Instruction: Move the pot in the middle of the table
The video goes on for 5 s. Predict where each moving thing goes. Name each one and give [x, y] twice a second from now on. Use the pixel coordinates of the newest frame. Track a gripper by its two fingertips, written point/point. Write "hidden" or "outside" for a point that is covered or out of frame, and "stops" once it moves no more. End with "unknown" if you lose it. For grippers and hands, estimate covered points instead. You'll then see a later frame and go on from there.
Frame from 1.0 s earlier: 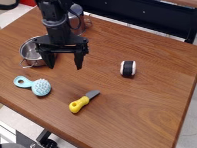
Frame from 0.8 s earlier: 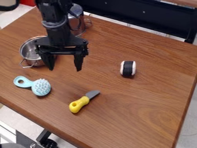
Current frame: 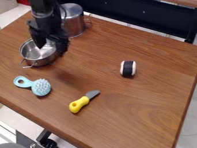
shallow steel pot with two handles: [38, 52] [38, 52] [38, 52] [38, 52] [38, 51] [46, 53] [58, 58] [71, 63] [79, 65] [81, 65] [82, 66]
black robot gripper: [40, 48]/[61, 56] [37, 45]/[52, 55] [37, 51]/[50, 61] [42, 58]/[52, 65] [47, 60]/[51, 64] [56, 61]/[61, 63] [72, 62]/[77, 64] [88, 64]/[93, 64] [95, 65]/[101, 64] [96, 65]/[103, 63] [91, 67]/[106, 63]

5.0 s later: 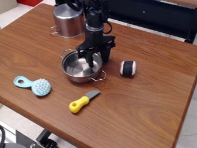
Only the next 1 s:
black robot gripper: [91, 67]/[106, 63] [87, 64]/[108, 58] [79, 52]/[102, 49]

